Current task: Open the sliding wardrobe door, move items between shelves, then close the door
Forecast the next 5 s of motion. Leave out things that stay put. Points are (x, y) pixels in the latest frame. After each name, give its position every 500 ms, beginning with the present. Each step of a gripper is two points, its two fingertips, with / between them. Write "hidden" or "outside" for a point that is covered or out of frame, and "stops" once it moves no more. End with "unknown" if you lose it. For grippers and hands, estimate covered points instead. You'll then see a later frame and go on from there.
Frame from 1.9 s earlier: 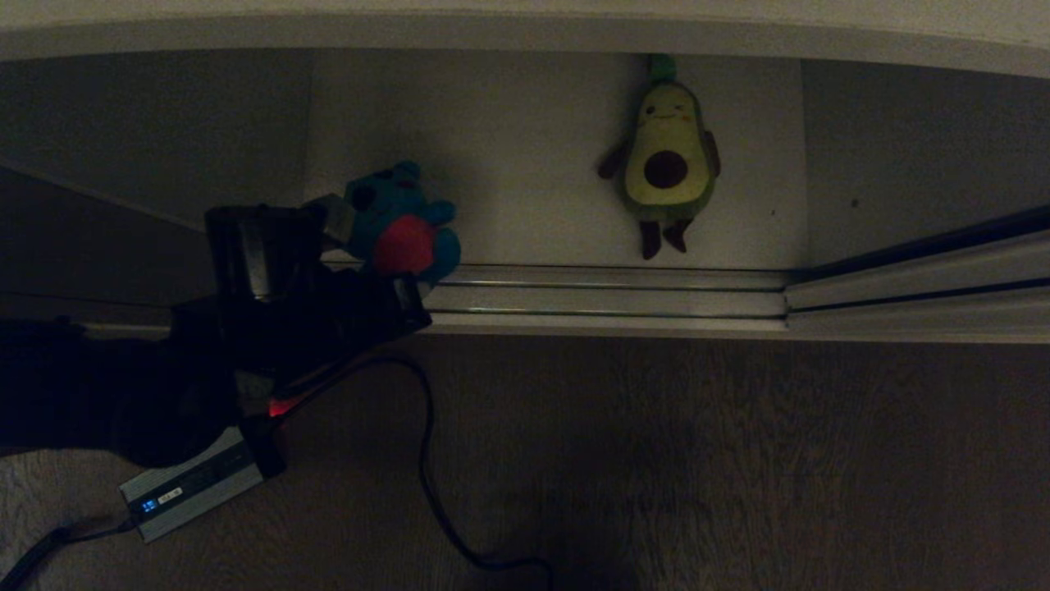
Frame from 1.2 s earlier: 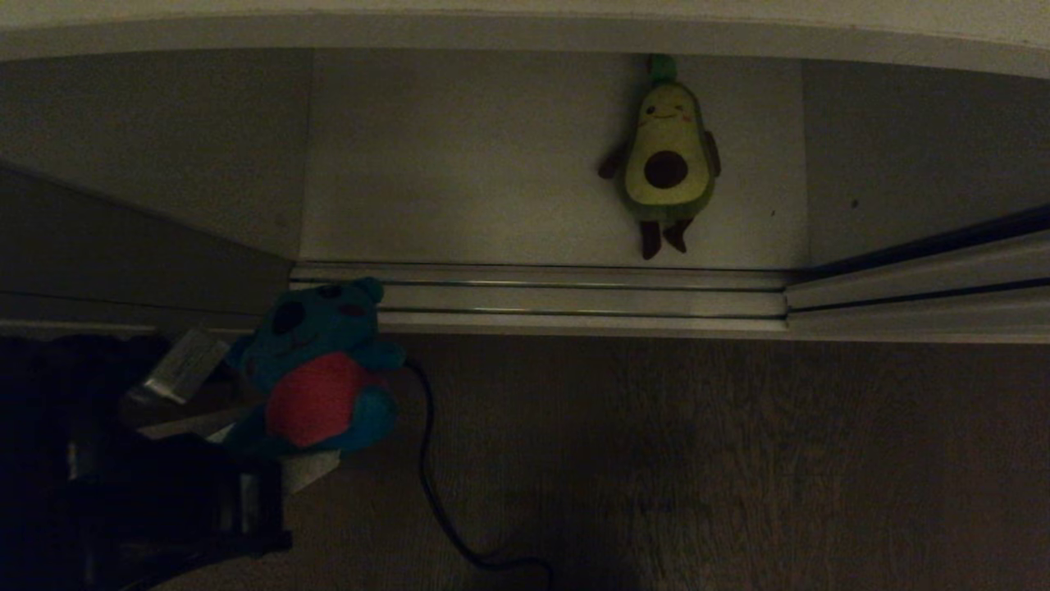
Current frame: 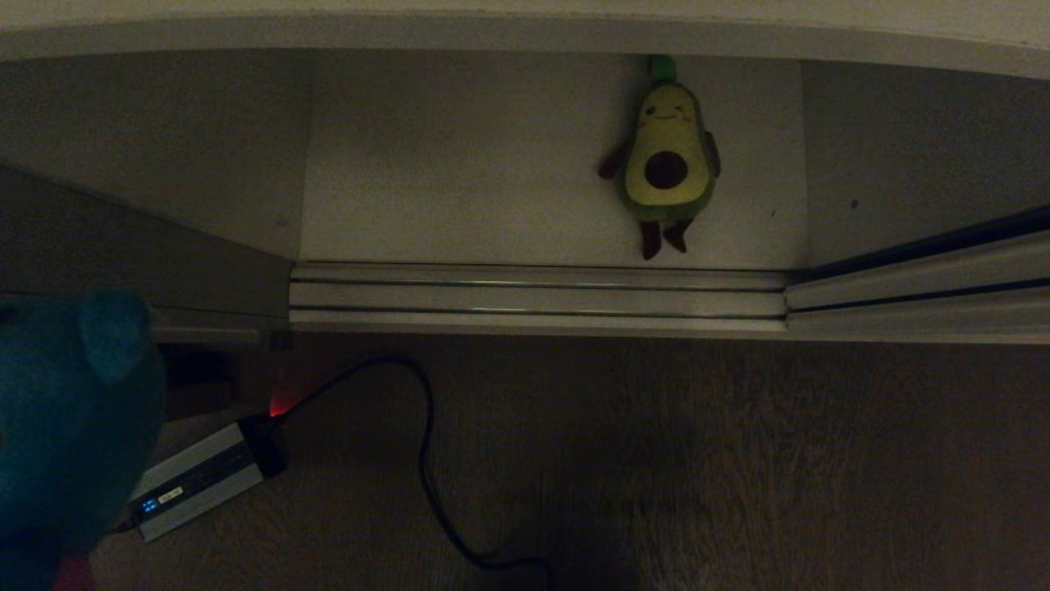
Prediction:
blue koala plush with pink belly: (57, 451) (13, 161) hidden hidden hidden hidden hidden hidden hidden hidden hidden

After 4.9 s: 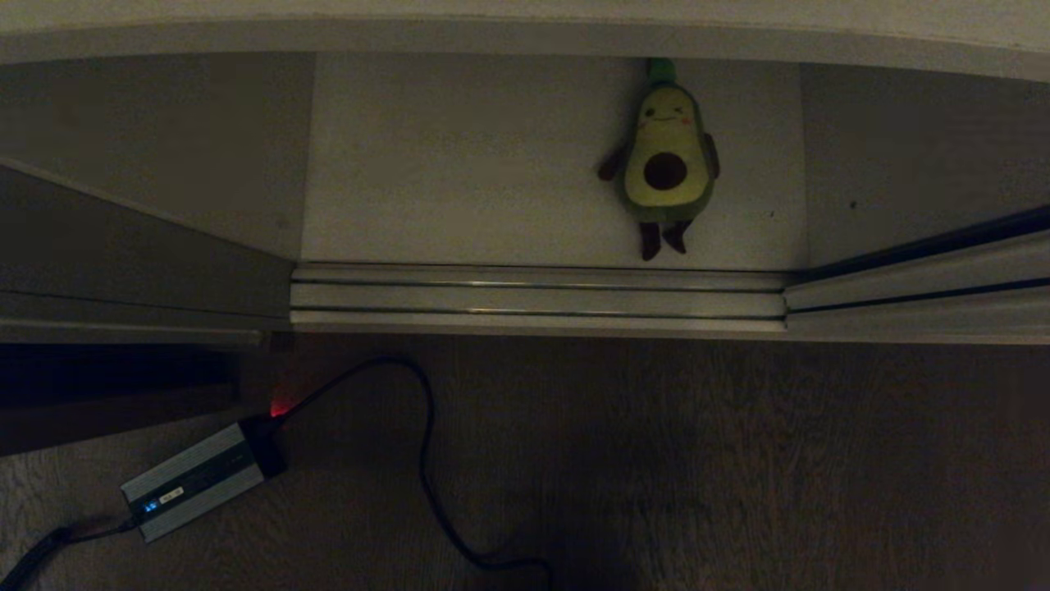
avocado plush toy: (663, 159) (663, 159) (663, 159) (663, 159) (693, 161) (762, 159) (823, 158) (838, 158) stops

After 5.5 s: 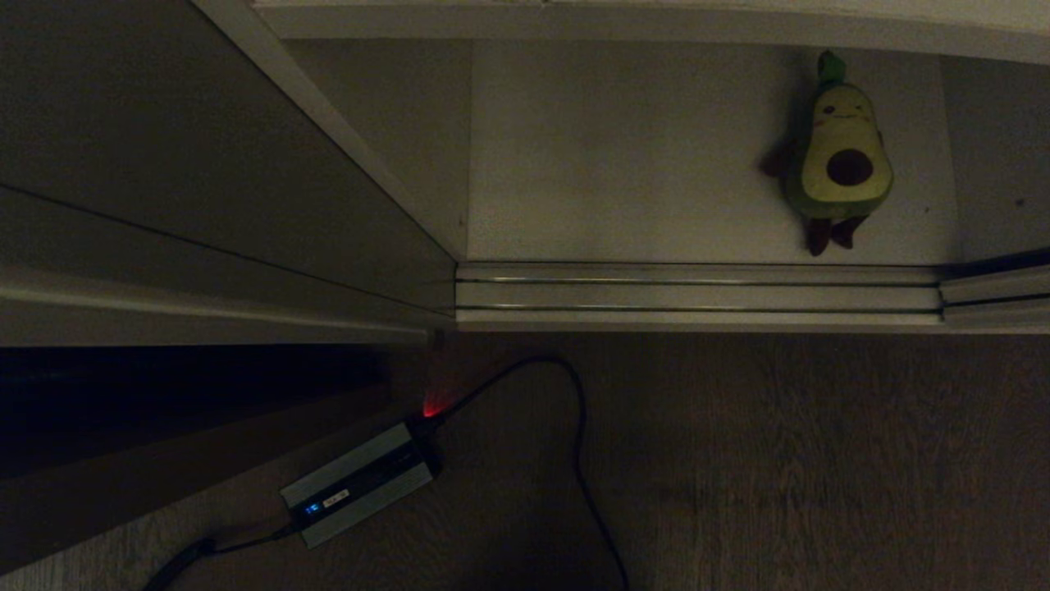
avocado plush toy: (838, 158) (838, 158) (838, 158) (838, 158) (838, 158) (837, 154) (835, 153) (839, 153) (842, 153) (844, 163) (846, 184)
robot's right gripper: outside (963, 462)/(965, 463) (917, 340)/(919, 340) (862, 286)/(894, 286) (829, 240)/(889, 239) (794, 222)/(858, 220) (789, 211)/(855, 210) (802, 215)/(864, 215) (829, 224)/(833, 224) (834, 226)/(836, 226) (853, 247)/(856, 247)

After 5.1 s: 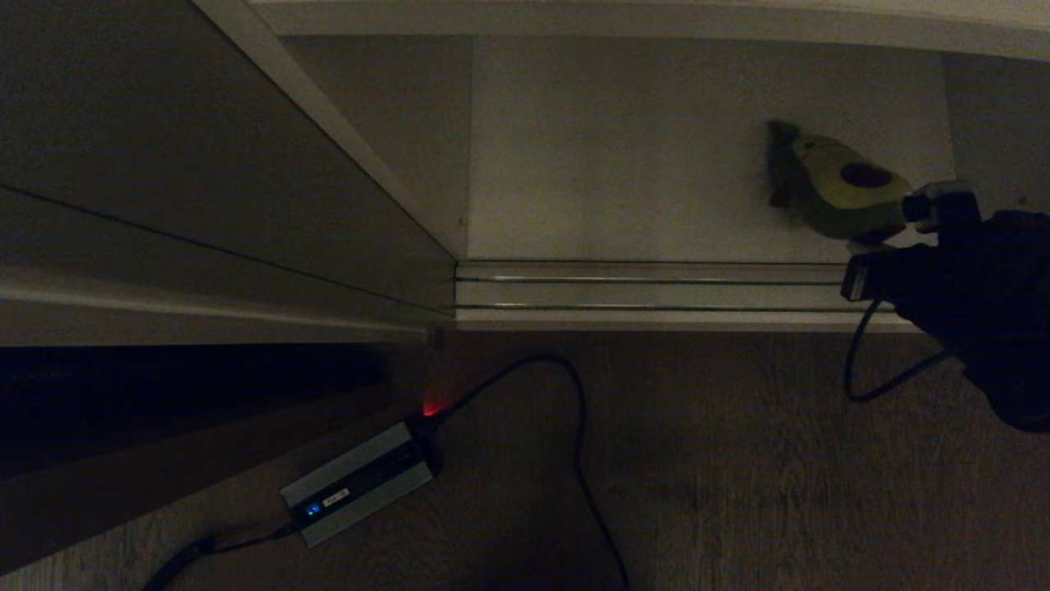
avocado plush toy: (847, 187) (868, 247) (949, 352) (1001, 394) hidden hidden hidden hidden hidden hidden hidden
robot's right gripper: (857, 251)/(859, 251) (904, 305)/(906, 305) (1006, 420)/(1010, 420) outside outside stops

